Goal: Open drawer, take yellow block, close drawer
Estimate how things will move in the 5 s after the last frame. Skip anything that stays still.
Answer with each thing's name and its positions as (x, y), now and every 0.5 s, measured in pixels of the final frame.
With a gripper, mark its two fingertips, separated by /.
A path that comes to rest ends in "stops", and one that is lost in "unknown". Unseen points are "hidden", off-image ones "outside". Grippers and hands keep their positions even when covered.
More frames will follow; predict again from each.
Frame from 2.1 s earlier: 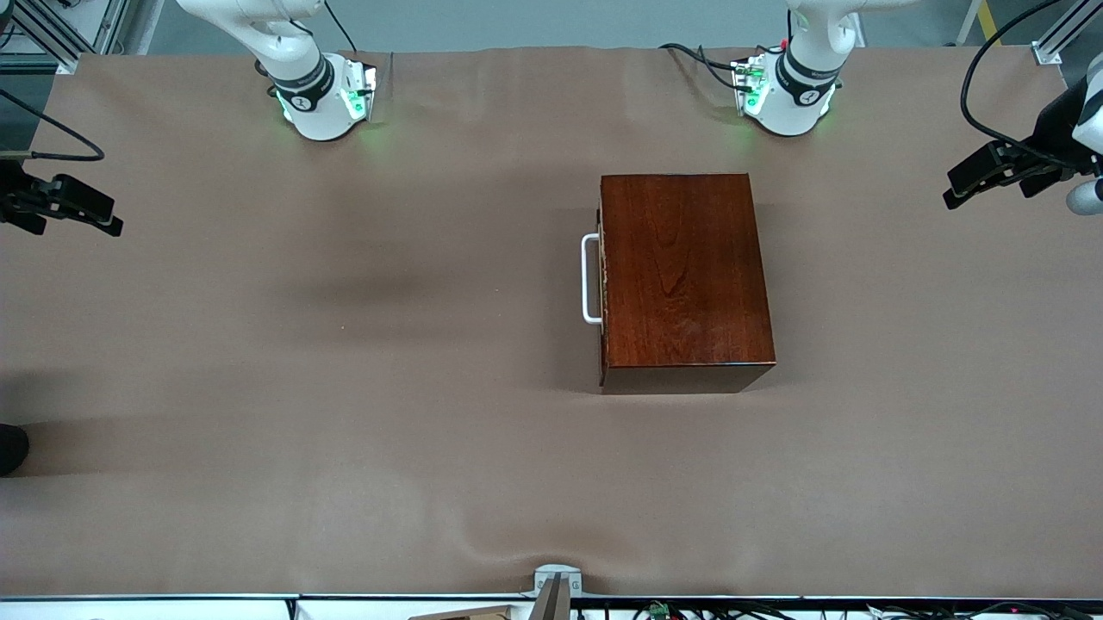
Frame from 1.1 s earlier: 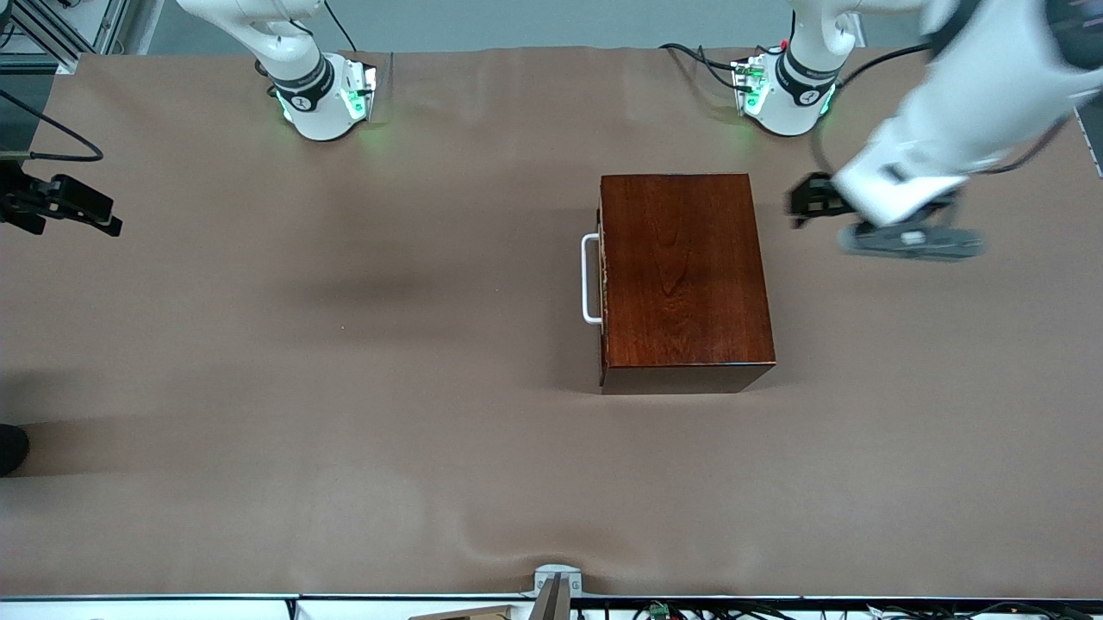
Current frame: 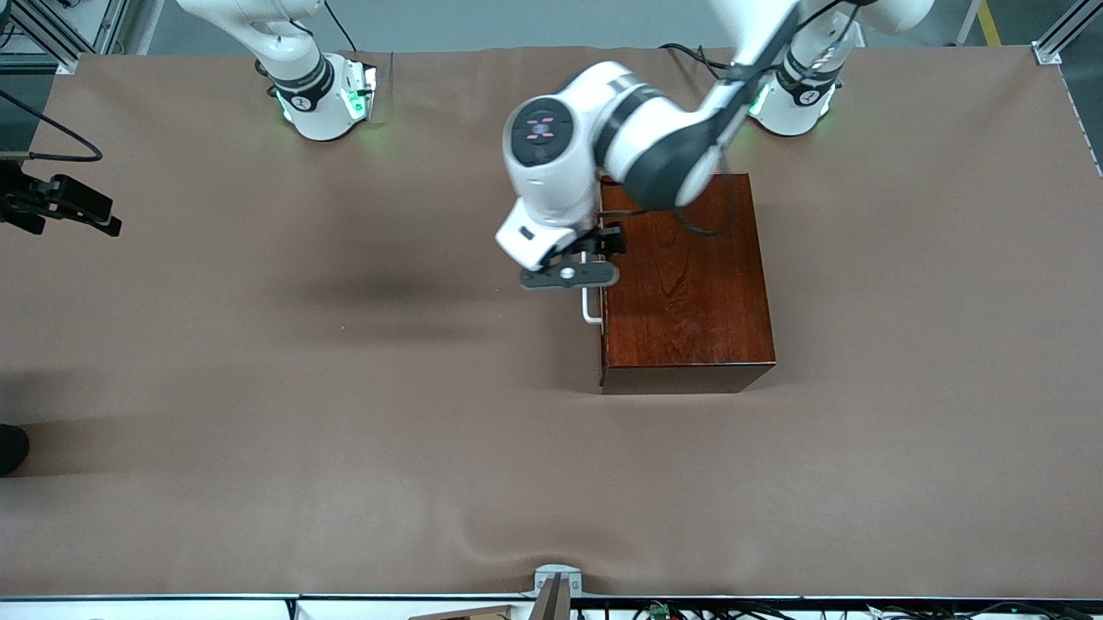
wooden drawer with white handle: (674, 282) (674, 282) (674, 282) (674, 282) (668, 282) (650, 282) (633, 282) (624, 282) (616, 282) (607, 282) (601, 282)
yellow block: hidden hidden hidden hidden hidden hidden (611, 294) (602, 294) (593, 294) (585, 294) (578, 294)
robot's left gripper: (551, 260)/(605, 256) (538, 271)/(587, 268) (545, 278)/(591, 275) (545, 283)/(591, 278) (534, 290)/(580, 283) (513, 292)/(560, 284) (499, 292)/(546, 283) (492, 293)/(539, 284) (481, 293)/(528, 284) (472, 292)/(519, 283) (467, 292)/(514, 283)

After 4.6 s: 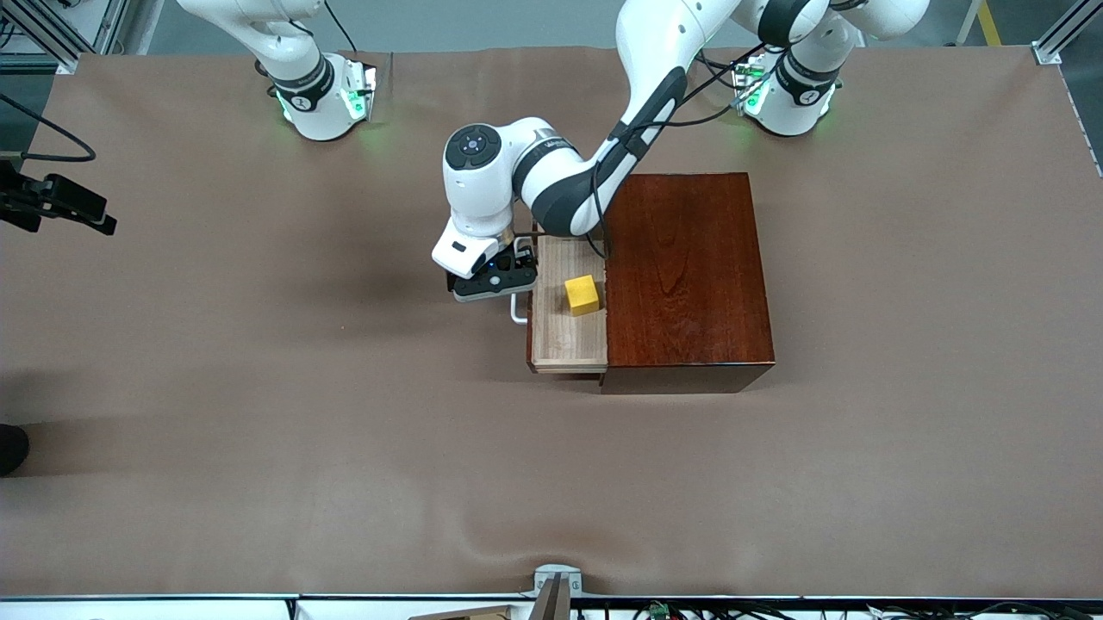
robot's left gripper: (470, 292)/(518, 284) (461, 291)/(509, 282) (465, 281)/(517, 269) (603, 282)/(665, 257) (783, 299)/(853, 276) (884, 290)/(960, 274) (958, 269)/(1036, 260) (973, 219)/(1048, 214) (942, 197)/(1018, 196) (889, 192)/(965, 192) (900, 195)/(975, 195)
robot's right gripper: (41, 225)/(111, 228) (41, 225)/(110, 228) (46, 237)/(113, 242) (61, 246)/(125, 255) (128, 234)/(182, 256) (207, 219)/(256, 250) (294, 208)/(338, 248) (374, 214)/(405, 261) (422, 217)/(444, 268) (482, 229)/(496, 281) (531, 239)/(540, 289)

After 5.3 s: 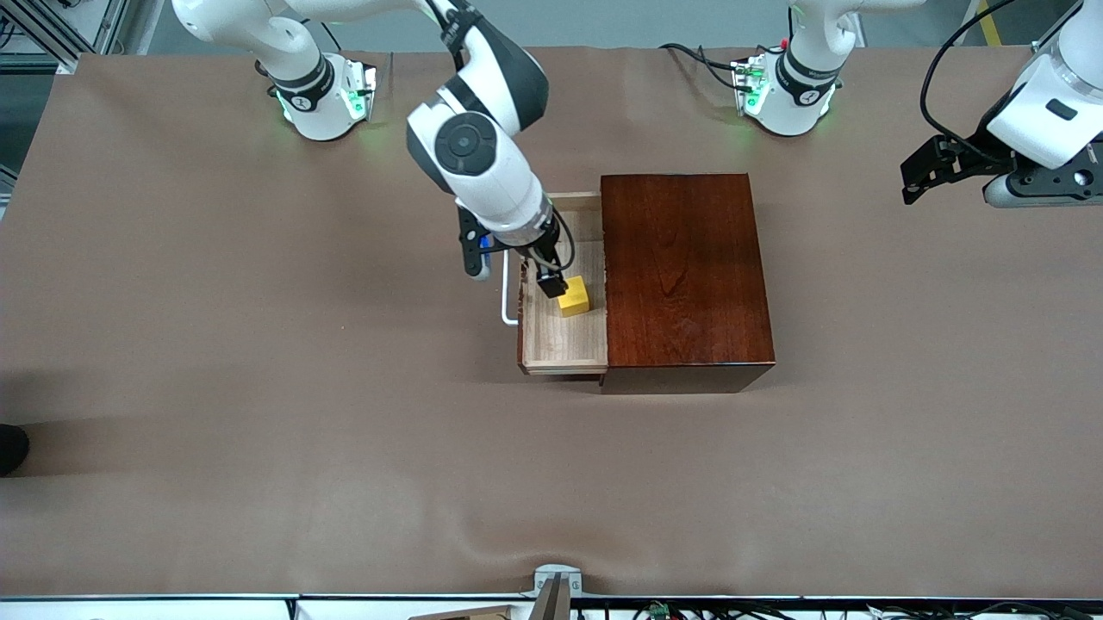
yellow block: (572, 294) (572, 294) (572, 294) (572, 294) (570, 293) (536, 274) (515, 261) (476, 259) (411, 273) (349, 287) (291, 324)
robot's right gripper: (552, 239)/(561, 287) (560, 250)/(568, 296) (563, 259)/(570, 305) (567, 269)/(573, 313) (571, 278)/(576, 305) (538, 258)/(541, 289) (518, 244)/(526, 274) (466, 241)/(483, 269) (404, 259)/(426, 285) (338, 276)/(362, 299) (277, 309)/(301, 328)

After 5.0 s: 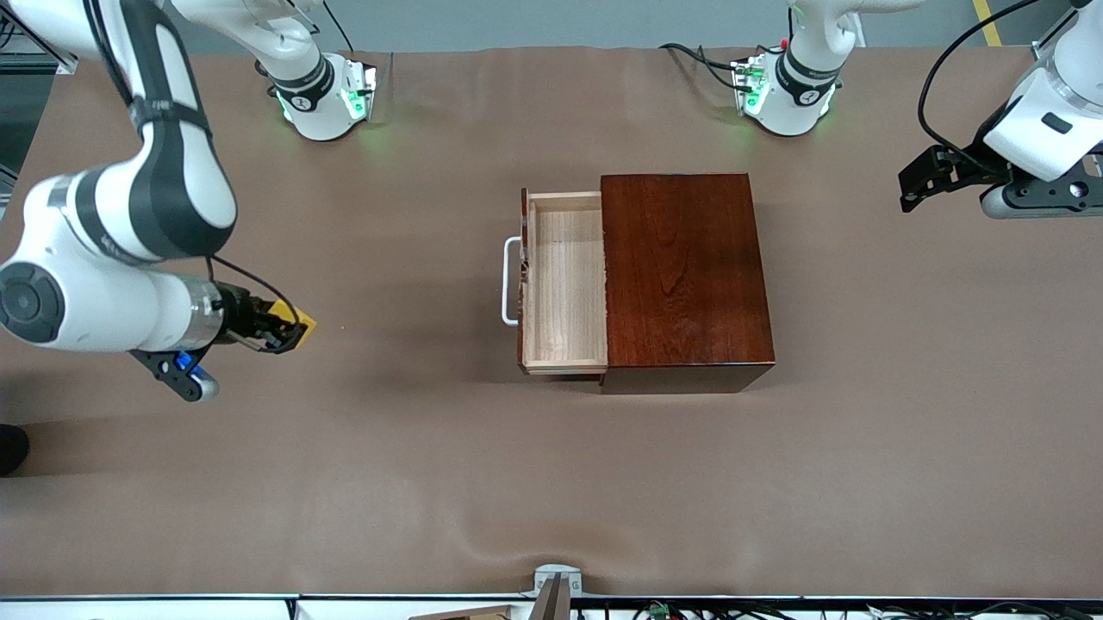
wooden drawer with white handle: (596, 282) (596, 282) (596, 282) (596, 282) (596, 282) (596, 282) (614, 282) (636, 282) (658, 282) (674, 282) (674, 282)
yellow block: (291, 324) (264, 334) (242, 337) stops
robot's left gripper: (905, 207)/(980, 204) (876, 215)/(949, 215) (711, 240)/(778, 233) (542, 265)/(597, 247) (452, 287)/(493, 259) (453, 301)/(485, 270) (485, 306)/(513, 271) (528, 312)/(552, 272) (543, 314)/(565, 273) (555, 316)/(576, 273) (557, 317)/(577, 274)
robot's right gripper: (277, 309)/(301, 328) (250, 321)/(275, 335) (223, 325)/(247, 335) (218, 326)/(242, 333) (214, 325)/(238, 330) (223, 324)/(247, 329) (203, 328)/(244, 334) (153, 334)/(200, 339) (102, 323)/(158, 325) (53, 259)/(118, 257) (45, 216)/(113, 213)

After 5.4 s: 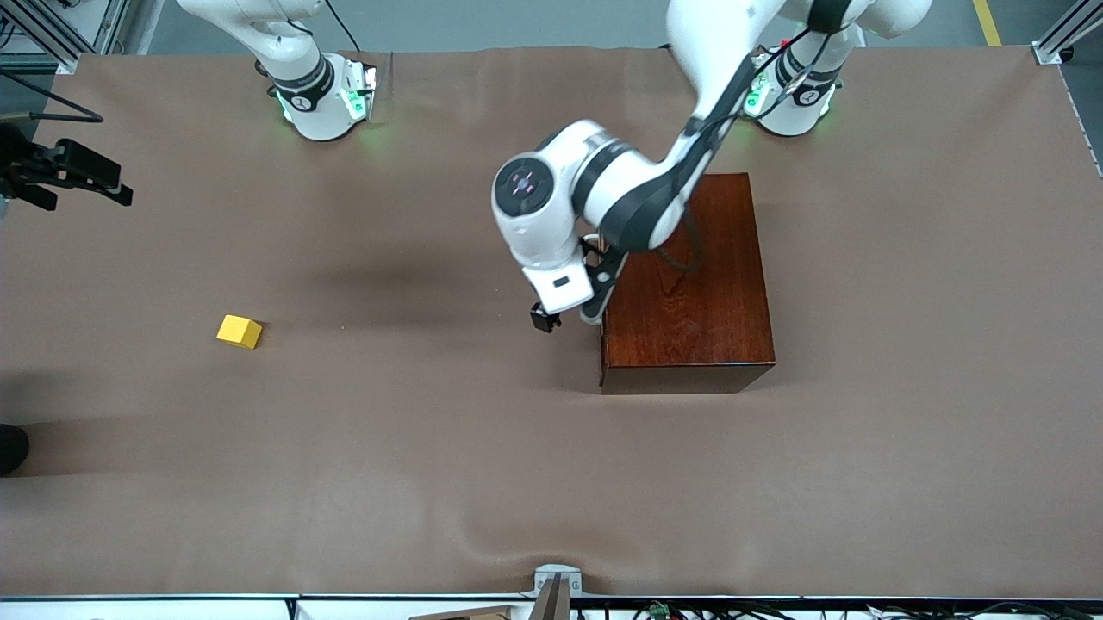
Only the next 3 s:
robot's left gripper: (556, 318)/(577, 273) (614, 314)/(645, 265) (750, 289)/(801, 250) (840, 251)/(901, 227) (890, 241)/(957, 231) (894, 210)/(969, 209) (910, 205)/(987, 204)

